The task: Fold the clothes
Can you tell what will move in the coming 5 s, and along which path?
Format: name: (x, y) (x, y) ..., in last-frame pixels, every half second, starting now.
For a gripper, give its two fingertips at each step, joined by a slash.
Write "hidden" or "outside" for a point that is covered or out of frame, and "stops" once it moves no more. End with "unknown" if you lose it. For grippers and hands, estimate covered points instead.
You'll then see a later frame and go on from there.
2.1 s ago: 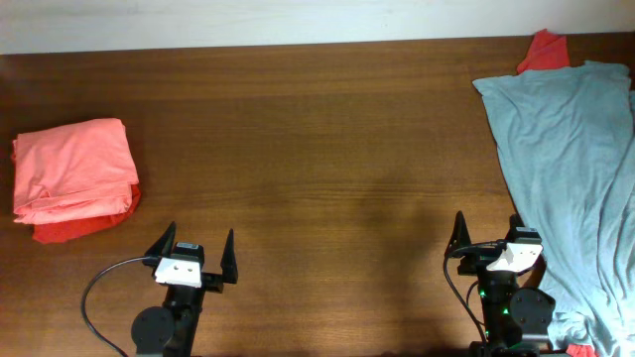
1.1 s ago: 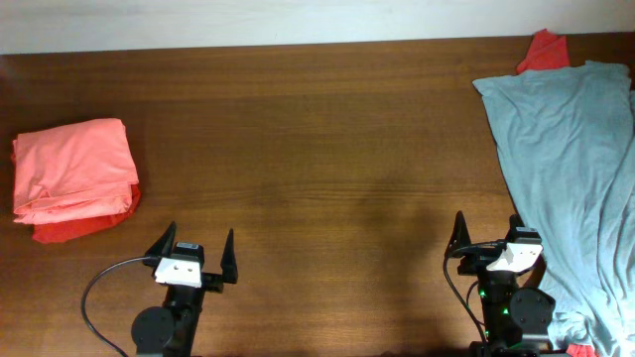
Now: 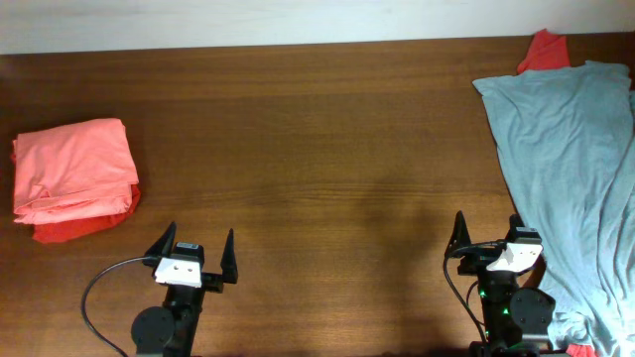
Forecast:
light blue t-shirt: (575, 183) (575, 183) (575, 183) (575, 183) (575, 183) (575, 183) (572, 181) (563, 177) (525, 171) (479, 165) (470, 164)
robot's left gripper: (176, 225)/(230, 233) (174, 225)/(228, 232) (182, 233)/(234, 242) (192, 226)/(243, 236) (199, 225)/(248, 237) (199, 227)/(248, 238) (199, 227)/(248, 239) (199, 227)/(248, 239) (199, 226)/(248, 238) (201, 221)/(250, 233) (276, 207)/(313, 225)
robot's right gripper: (460, 213)/(511, 216) (457, 214)/(508, 215) (475, 228)/(527, 238) (482, 214)/(536, 231) (520, 237)/(569, 263) (530, 263)/(573, 289) (552, 275)/(552, 275) (534, 224)/(534, 224) (360, 182)/(360, 182) (372, 161)/(407, 153) (447, 183)/(500, 183)

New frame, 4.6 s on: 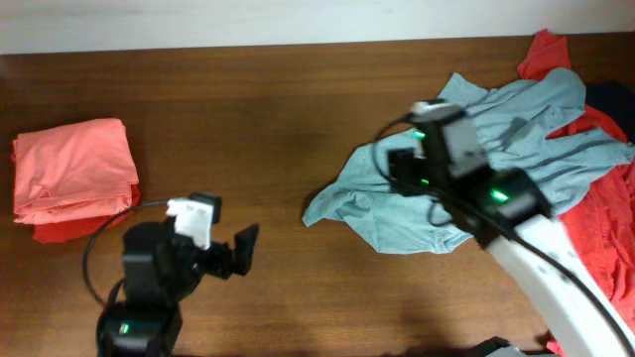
light blue t-shirt: (470, 164) (470, 164) (462, 158) (441, 148) (411, 143) (381, 139) (354, 135) (342, 137) stops
robot's left gripper: (209, 214)/(256, 227) (286, 201)/(322, 220) (324, 207)/(332, 211) (220, 99)/(239, 100) (237, 161)/(278, 161) (256, 197)/(297, 197) (267, 197)/(267, 197) (167, 144)/(200, 133) (235, 207)/(278, 198) (304, 231)/(343, 224) (307, 229)/(344, 220)
robot's right gripper: (396, 161)/(440, 155) (448, 186)/(501, 186) (451, 188)/(499, 188) (452, 192)/(499, 191) (452, 193)/(499, 193) (453, 197)/(500, 197) stops

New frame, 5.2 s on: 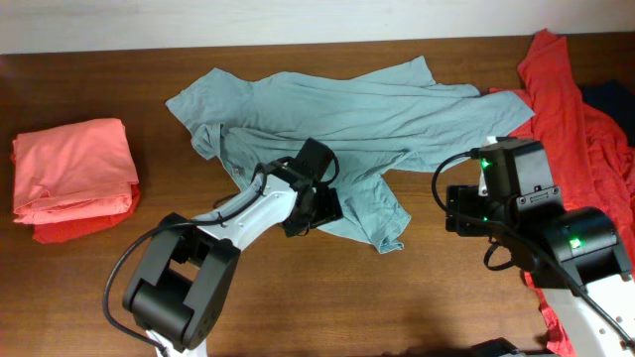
light blue t-shirt: (337, 138) (337, 138) (321, 153) (313, 161) (310, 162) (309, 163) (310, 168) (313, 182) (315, 190) (323, 203) (331, 216)
robot's left gripper: (304, 226)/(335, 215) (311, 220)/(311, 220) (222, 230)/(222, 230) (174, 230)/(174, 230) (174, 229)/(174, 229) (174, 229)/(174, 229) (182, 233)/(182, 233) (179, 222)/(179, 222) (179, 231)/(179, 231) (166, 223)/(166, 223) (136, 212)/(136, 212)
robot's right gripper: (452, 199)/(499, 198) (453, 201)/(499, 200) (453, 200)/(500, 199) (464, 182)/(507, 190) (453, 198)/(487, 207) (460, 208)/(461, 209) (465, 219)/(466, 219) (503, 212)/(503, 212) (507, 224)/(508, 224) (519, 225)/(520, 225) (564, 212)/(564, 213)

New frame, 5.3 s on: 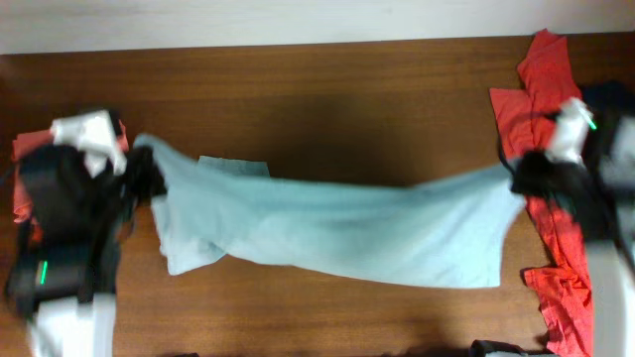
light blue t-shirt: (335, 224) (317, 60) (338, 74) (345, 130) (345, 148) (338, 156) (330, 161) (332, 153) (333, 147) stops
robot's left gripper: (153, 144)/(153, 144) outside (189, 88)/(189, 88) (211, 194)/(211, 194) (200, 232)/(200, 232) (194, 248)/(194, 248) (186, 203)/(186, 203) (189, 185)/(189, 185) (193, 170)/(193, 170) (185, 191)/(213, 183) (205, 224)/(228, 218)
robot's right gripper: (523, 161)/(524, 161) outside (517, 106)/(518, 106) (485, 199)/(485, 199) (498, 222)/(499, 222) (503, 247)/(504, 247) (504, 217)/(505, 218) (497, 193)/(497, 193) (499, 174)/(500, 174) (485, 173)/(514, 181) (480, 182)/(508, 190)

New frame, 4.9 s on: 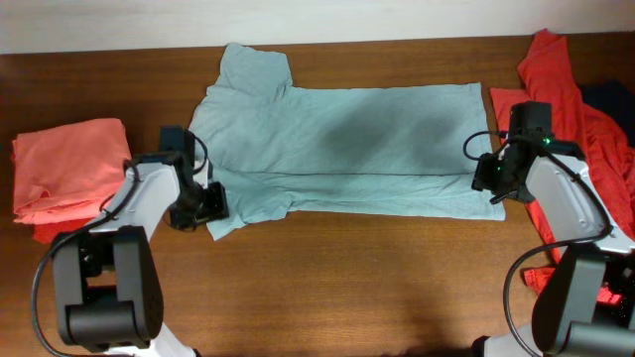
robot's left gripper: (203, 220)/(226, 214) (235, 227)/(235, 227) (226, 134)/(243, 134) (223, 160)/(246, 158) (244, 172)/(246, 172) (238, 125)/(261, 124) (221, 175)/(246, 170) (213, 188)/(239, 184) (209, 195)/(231, 192) (209, 195)/(226, 193) (210, 195)/(224, 193)
robot's right gripper: (480, 182)/(509, 189) (480, 182)/(508, 190) (480, 182)/(508, 190) (479, 182)/(508, 190) (479, 182)/(508, 190) (479, 182)/(508, 190) (479, 182)/(508, 190) (473, 186)/(503, 194) (475, 184)/(500, 189) (466, 186)/(485, 190) (477, 167)/(477, 167)

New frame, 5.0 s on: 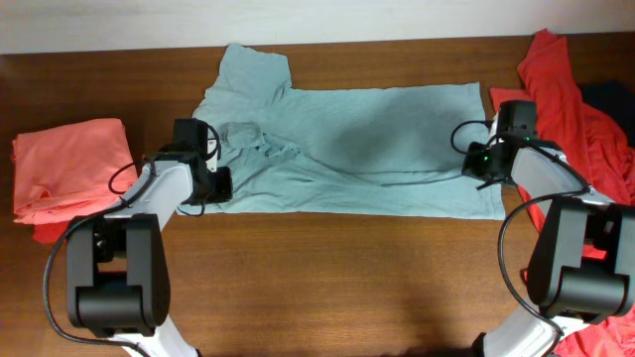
light blue t-shirt: (335, 145) (335, 145) (335, 145) (335, 145) (335, 145) (335, 145) (335, 145) (335, 145) (335, 145) (333, 153) (331, 163)
robot's left gripper: (210, 195)/(224, 193) (210, 195)/(224, 193) (210, 195)/(224, 193) (210, 195)/(224, 193) (210, 195)/(224, 193) (210, 195)/(224, 193) (210, 195)/(224, 193) (210, 195)/(224, 193) (210, 195)/(224, 193) (210, 195)/(224, 193) (211, 213)/(225, 211)
robot's right gripper: (477, 167)/(477, 167) (472, 148)/(482, 151) (413, 187)/(418, 186) (373, 197)/(377, 193) (375, 183)/(380, 180) (385, 156)/(393, 152) (381, 176)/(388, 173) (389, 172)/(389, 172) (387, 148)/(403, 141) (443, 170)/(463, 169) (459, 198)/(478, 201)

